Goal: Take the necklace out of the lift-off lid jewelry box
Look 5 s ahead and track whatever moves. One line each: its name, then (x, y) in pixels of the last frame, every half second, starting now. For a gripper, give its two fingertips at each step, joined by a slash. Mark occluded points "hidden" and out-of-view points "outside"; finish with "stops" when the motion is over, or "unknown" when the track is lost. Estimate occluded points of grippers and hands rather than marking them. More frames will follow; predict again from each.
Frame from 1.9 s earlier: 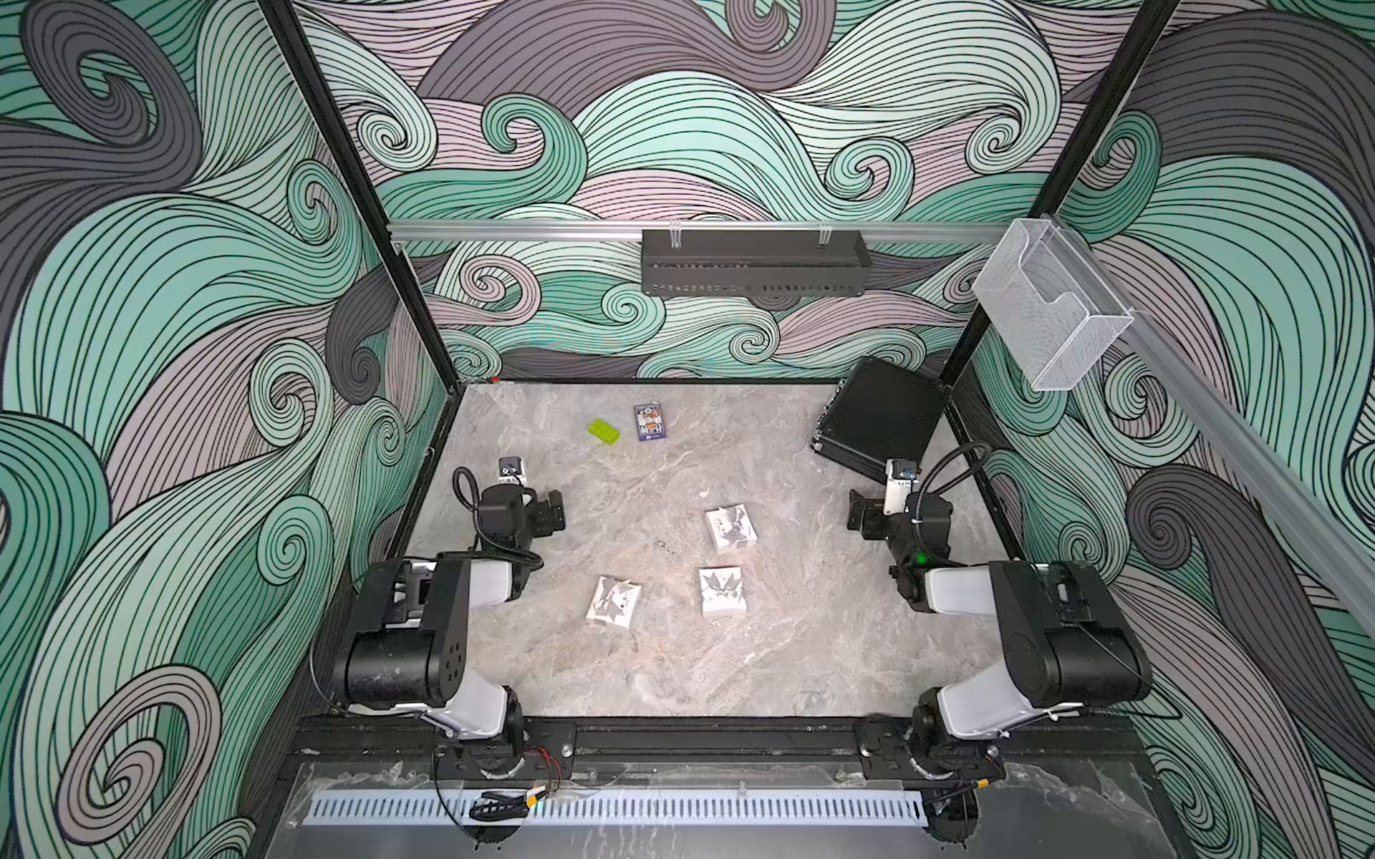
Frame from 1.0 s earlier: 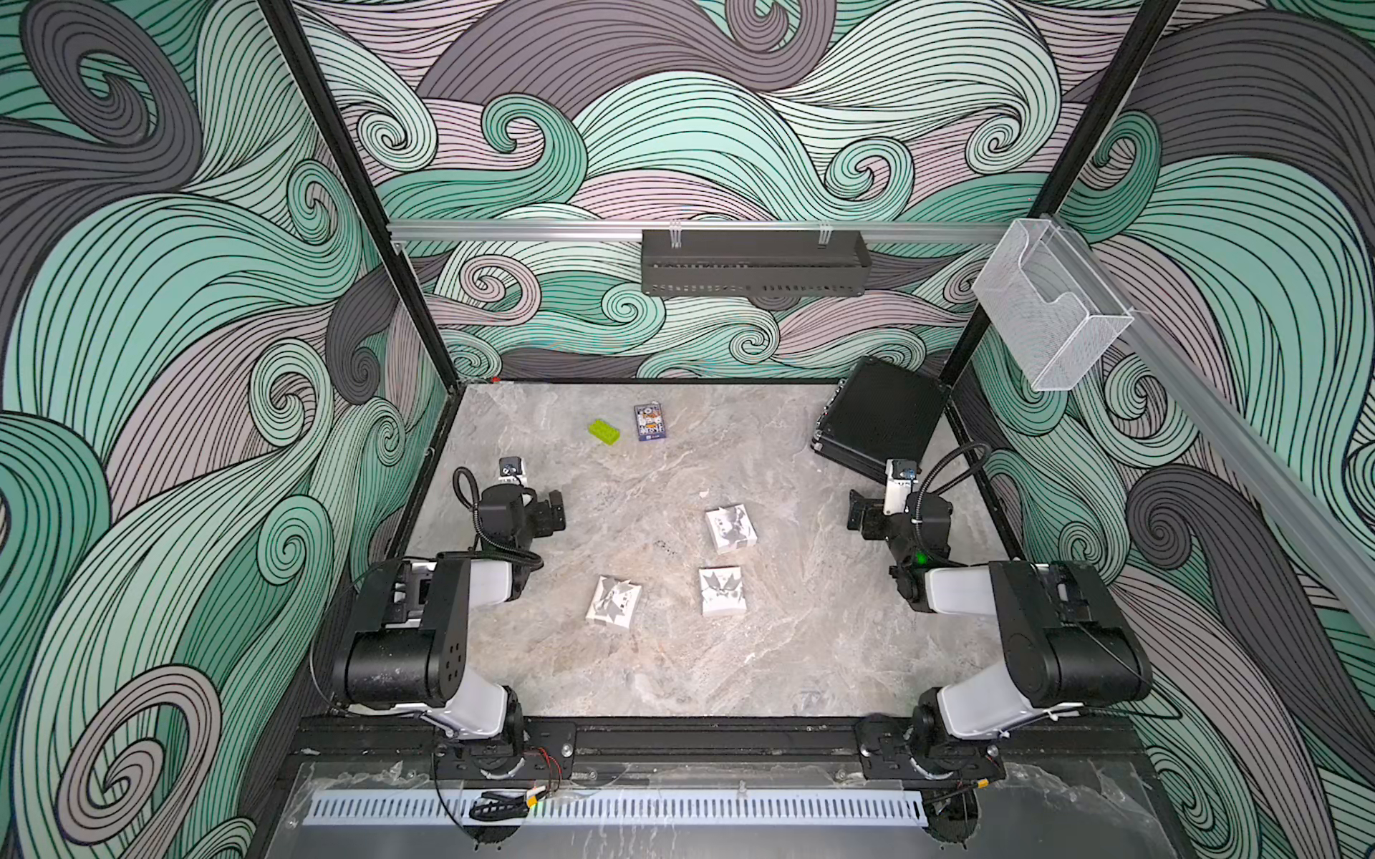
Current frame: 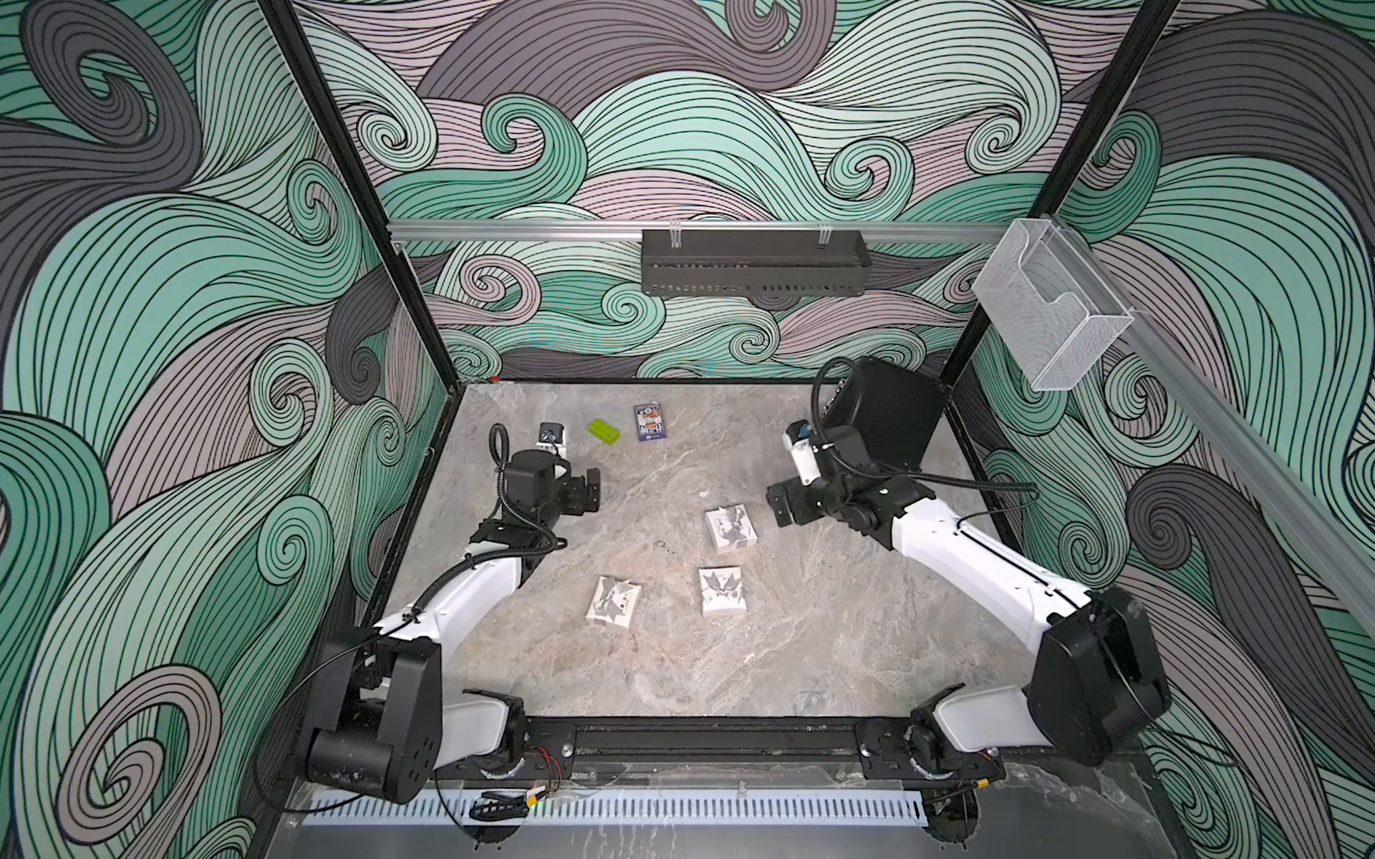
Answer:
white box lid with silver bow: (730, 526) (730, 526) (730, 526) (730, 526) (729, 523) (727, 514) (738, 488) (734, 478) stops
white jewelry box base: (730, 530) (730, 530) (730, 530) (730, 530) (729, 527) (725, 519) (733, 491) (727, 480) stops
robot's left gripper: (541, 468)/(594, 472) (577, 482)/(630, 492) (582, 489)/(633, 501) (586, 490)/(637, 504) (587, 490)/(637, 504) (597, 499)/(645, 515) (649, 488)/(684, 503) (679, 473)/(698, 494) (694, 474)/(709, 494) stops
robot's right gripper: (770, 496)/(818, 480) (738, 561)/(782, 539) (716, 540)/(761, 524) (709, 530)/(754, 515) (712, 535)/(751, 520) (715, 532)/(748, 520) (739, 489)/(762, 487) (740, 465)/(743, 461) (724, 484)/(720, 473) stops

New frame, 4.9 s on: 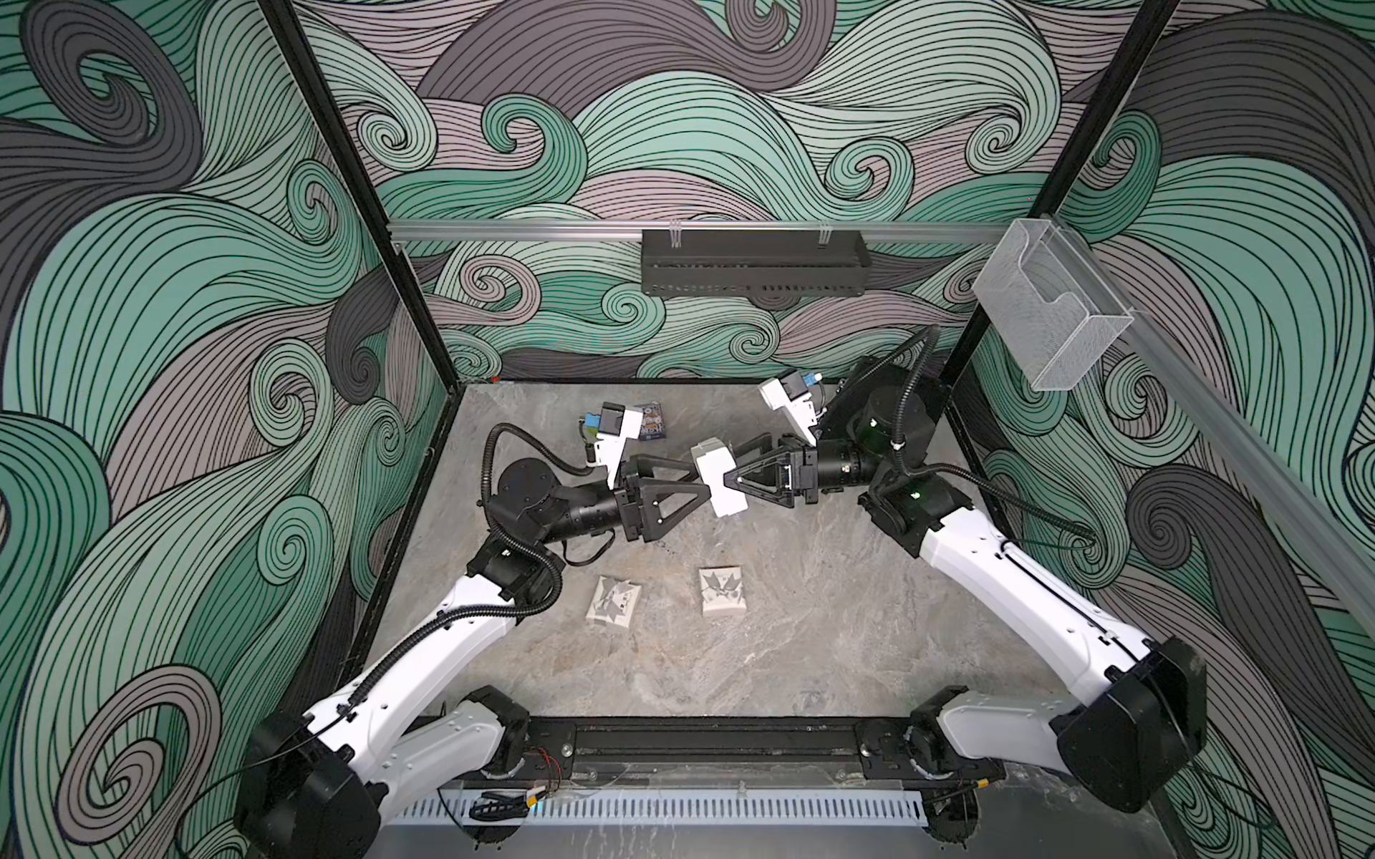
white box lid with silver bow: (724, 479) (722, 477) (722, 477) (753, 475) (784, 472) (808, 539) stops
white jewelry box base: (718, 479) (715, 477) (715, 477) (714, 479) (713, 481) (713, 483) (719, 487) (720, 505) stops
robot's left gripper: (700, 469)/(708, 490) (699, 469)/(708, 490) (701, 470)/(709, 486) (698, 470)/(709, 483) (696, 475)/(709, 488) (695, 478)/(709, 491) (700, 480)/(712, 493) (707, 492)/(712, 517) (707, 497)/(709, 525) stops
robot's right gripper: (725, 478)/(717, 466) (721, 477)/(714, 465) (720, 477)/(713, 465) (744, 465)/(739, 455) (781, 470)/(806, 473) (791, 525)/(829, 527) (774, 498)/(794, 499) (754, 487)/(753, 482) (740, 506)/(739, 500) (726, 512)/(724, 508) (722, 512)/(722, 511)

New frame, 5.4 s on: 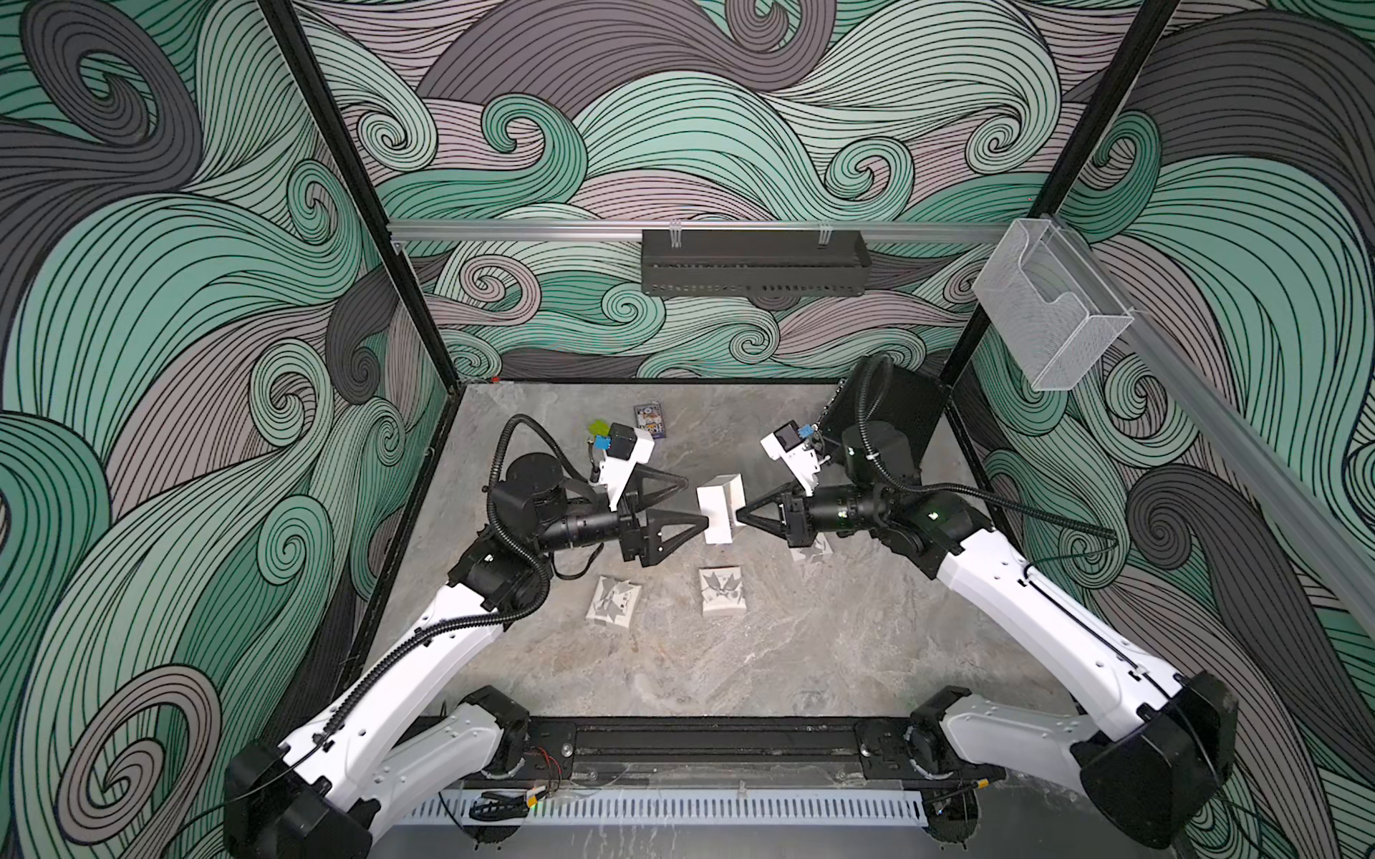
white jewelry box base: (722, 509) (758, 543) (750, 556) stops
grey foam insert pad: (728, 507) (761, 541) (752, 556) (754, 552) (756, 554) (756, 554) (756, 554) (752, 547) (742, 530) (732, 512) (736, 507)
thin silver necklace: hidden (761, 541) (752, 556) (754, 552) hidden hidden hidden hidden hidden (735, 509) (737, 509)
robot's left gripper: (687, 483)/(705, 520) (660, 494)/(692, 518) (652, 536)/(683, 553) (653, 532)/(684, 550) (657, 536)/(686, 551) (658, 535)/(687, 549) (662, 537)/(691, 551) (669, 539)/(698, 554) (673, 536)/(702, 552) (683, 525)/(707, 542) (723, 533)/(741, 557)
robot's right gripper: (738, 515)/(739, 514) (783, 551)/(784, 551) (774, 567)/(776, 567) (768, 565)/(784, 562) (758, 564)/(776, 562) (750, 556)/(767, 551) (747, 561)/(763, 555) (751, 557)/(753, 556) (743, 533)/(744, 532) (734, 508)/(736, 508) (736, 506)/(737, 506)

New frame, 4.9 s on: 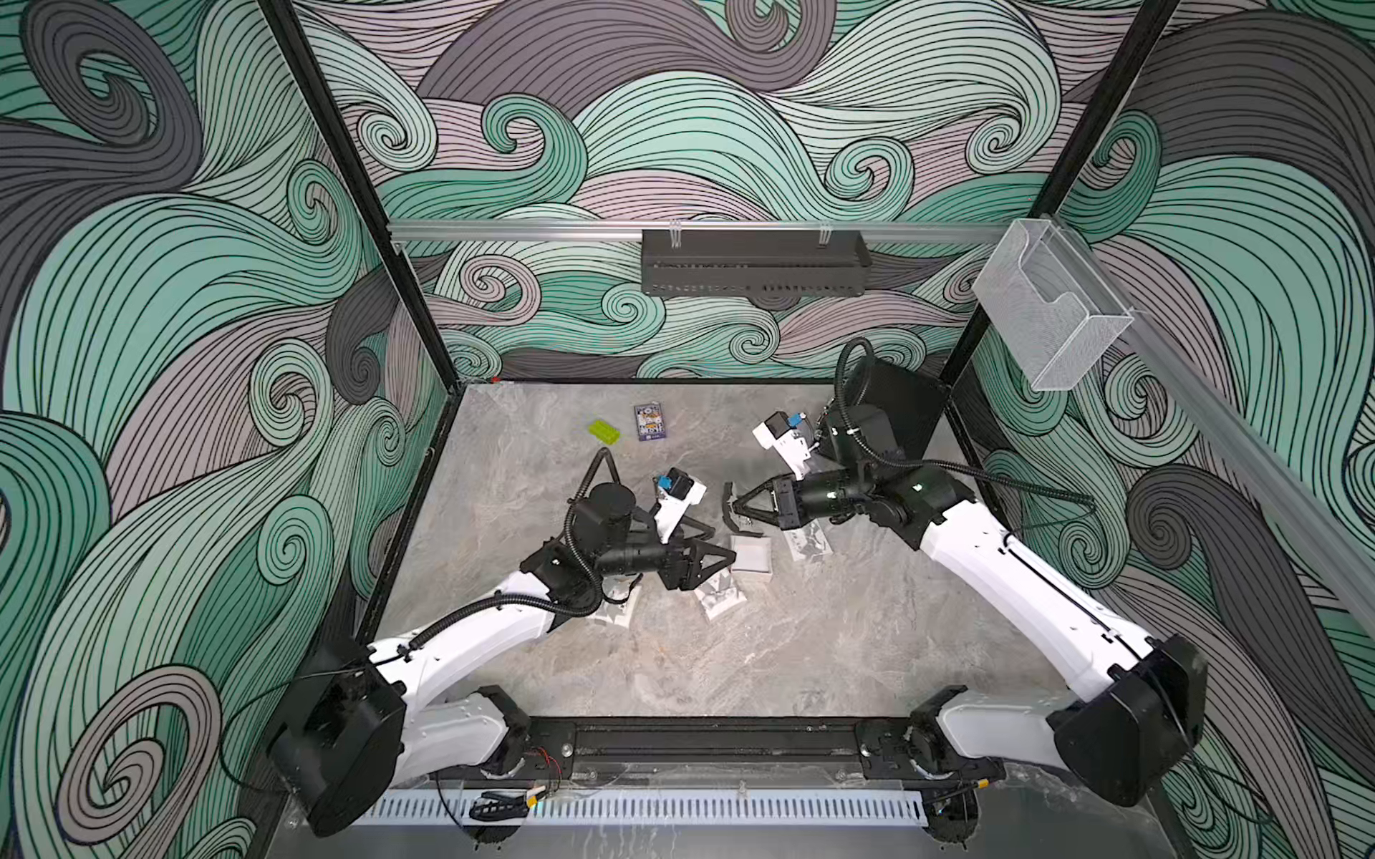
robot's left gripper: (715, 533)/(733, 557) (719, 525)/(736, 545) (731, 514)/(747, 530) (739, 512)/(753, 522) (744, 519)/(745, 520) (738, 533)/(740, 534) (742, 535)/(743, 537) (741, 532)/(742, 534) (742, 530)/(743, 532) (721, 517)/(736, 545) (703, 524)/(728, 565)
robot's right gripper: (735, 507)/(737, 506) (751, 494)/(754, 494) (754, 501)/(757, 500) (751, 503)/(754, 502) (748, 507)/(760, 501) (778, 481)/(791, 478) (771, 495)/(774, 493) stops

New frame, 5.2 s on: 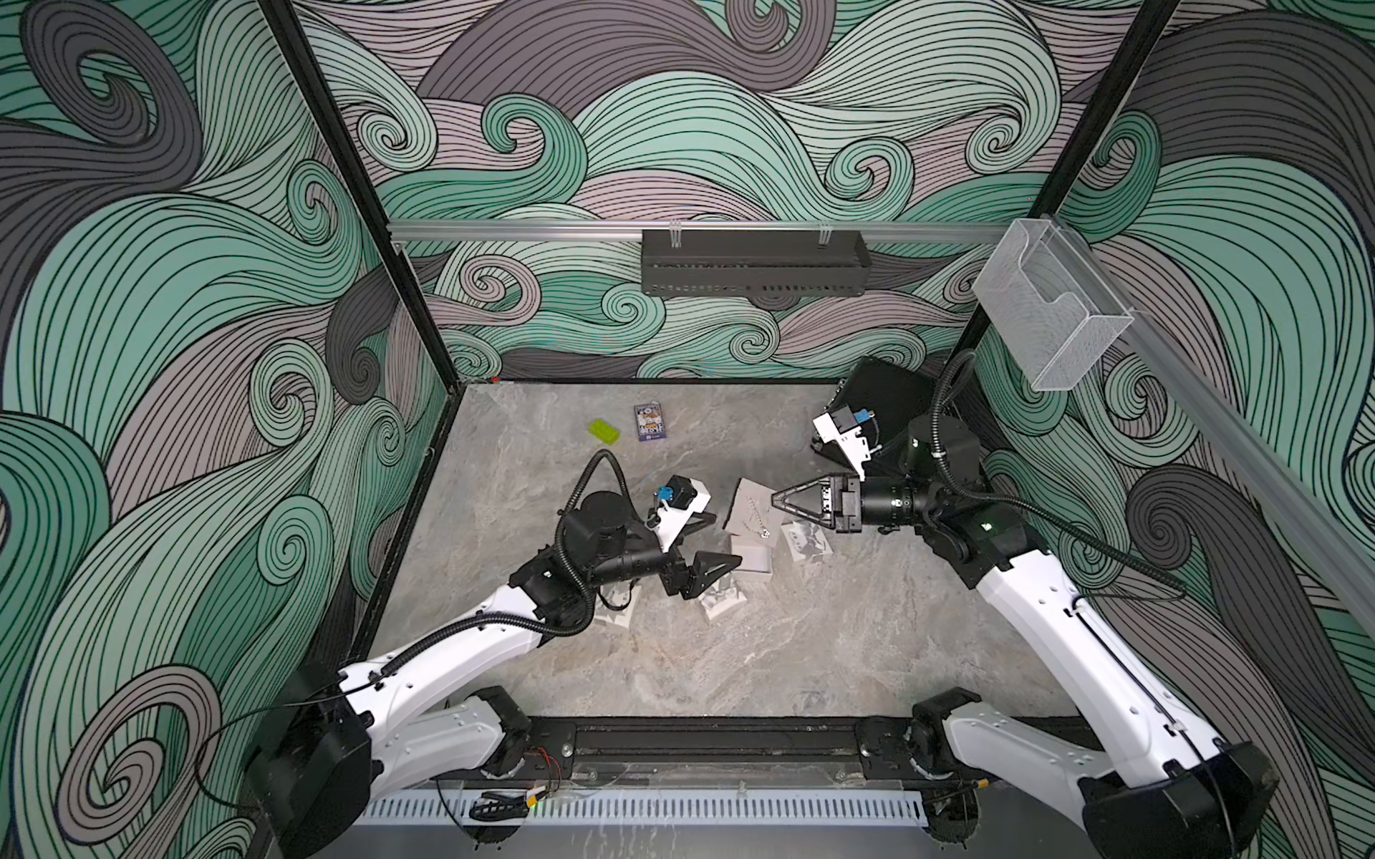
grey foam insert pad: (754, 511) (754, 520) (753, 527) (753, 530) (761, 529) (766, 537) (763, 553) stops
thin silver necklace: (758, 520) (757, 527) (754, 532) (732, 520) (708, 508) (696, 493) (667, 477) (644, 475) (610, 477) hidden hidden
robot's left gripper: (715, 520)/(738, 559) (739, 518)/(747, 534) (744, 522)/(745, 524) (709, 484)/(711, 485) (687, 477)/(688, 478) (669, 464)/(670, 466) (640, 439)/(642, 439) (636, 447)/(638, 447) (604, 455)/(605, 455) (573, 467)/(574, 466) (540, 493)/(548, 488)
robot's right gripper: (773, 500)/(773, 500) (773, 507)/(773, 507) (772, 510)/(772, 510) (773, 523)/(773, 523) (780, 517)/(781, 517) (783, 526)/(784, 526) (780, 547)/(780, 547) (779, 552)/(780, 552) (785, 556)/(785, 556) (789, 557)/(790, 557) (776, 545)/(777, 545)

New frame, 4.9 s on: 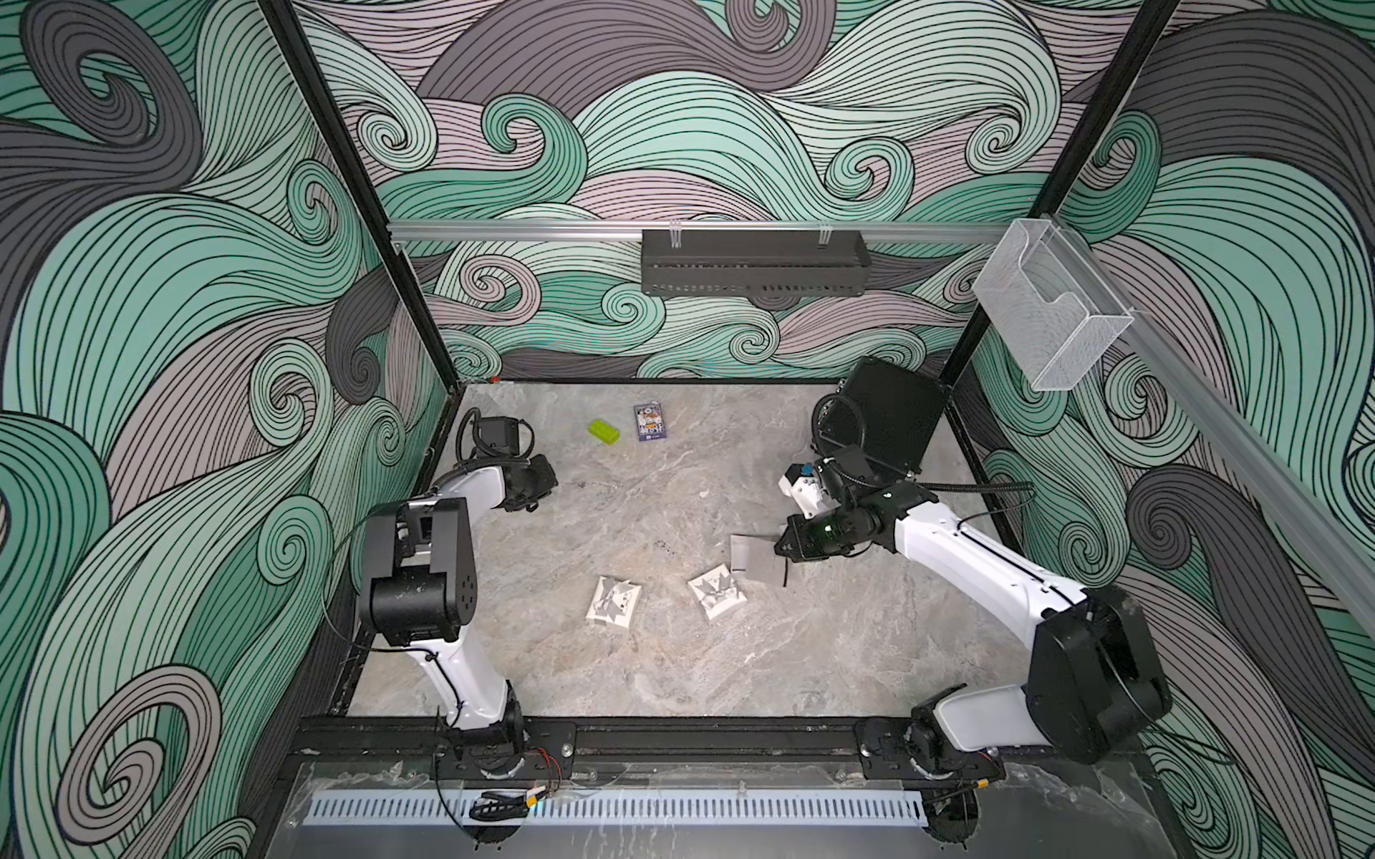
robot's left gripper: (545, 487)/(549, 484) (537, 499)/(555, 487) (598, 484)/(623, 482) (635, 489)/(660, 494) (656, 499)/(680, 506) (655, 499)/(681, 507) (649, 485)/(676, 494) (644, 488)/(672, 497) stops
robot's right gripper: (778, 550)/(779, 550) (773, 545)/(774, 544) (767, 541)/(769, 541) (764, 544)/(765, 544) (750, 554)/(759, 553) (752, 539)/(764, 534) (752, 561)/(756, 559) (748, 570)/(752, 568) (749, 569)/(753, 567) (747, 583)/(750, 581) (740, 567)/(761, 557)

